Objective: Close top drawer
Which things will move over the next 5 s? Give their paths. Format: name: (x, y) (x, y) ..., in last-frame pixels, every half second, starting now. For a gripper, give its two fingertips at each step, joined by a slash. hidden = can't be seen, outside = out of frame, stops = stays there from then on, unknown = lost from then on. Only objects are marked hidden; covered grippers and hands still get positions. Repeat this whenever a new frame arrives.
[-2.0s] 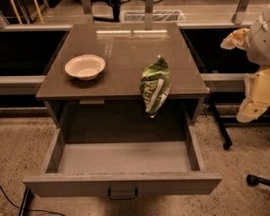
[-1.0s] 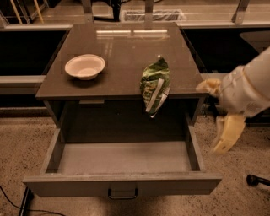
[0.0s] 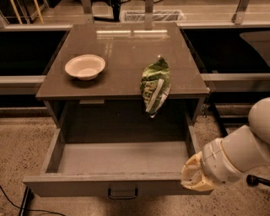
grey top drawer: (123, 150) (123, 150) (123, 150) (123, 150) (123, 146) (124, 141) (124, 140) stops
robot gripper with tan fingers: (182, 178)/(182, 183) (171, 198)/(172, 203) (162, 209)/(164, 214) (156, 207)/(158, 211) (156, 189)/(162, 213) (158, 173)/(167, 214) (157, 175)/(165, 214) (160, 181)/(164, 208) (164, 180)/(165, 184) (163, 175)/(164, 179) (163, 173)/(164, 177)

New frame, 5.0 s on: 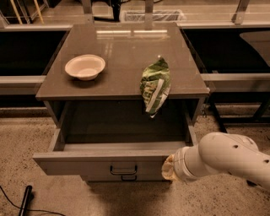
grey top drawer: (124, 138) (124, 138) (124, 135) (124, 131) (124, 130) (124, 130) (124, 130) (124, 130) (124, 130) (124, 126) (124, 122)
robot gripper with tan fingers: (163, 173)/(164, 177) (162, 169)/(163, 180) (162, 159)/(164, 192) (165, 147)/(168, 199) (164, 144)/(167, 192) (162, 149)/(163, 178) (162, 156)/(163, 160) (162, 154)/(162, 159) (162, 153)/(162, 163) (164, 140)/(164, 176) (167, 130)/(166, 181)

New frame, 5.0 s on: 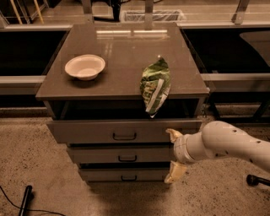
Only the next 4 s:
robot gripper with tan fingers: (167, 130)/(166, 181) (165, 135)/(164, 166) (163, 136)/(163, 149) (162, 137)/(162, 140) (162, 137)/(162, 140) (162, 133)/(162, 147) (165, 123)/(165, 162) (165, 123)/(166, 166) (164, 122)/(168, 173)

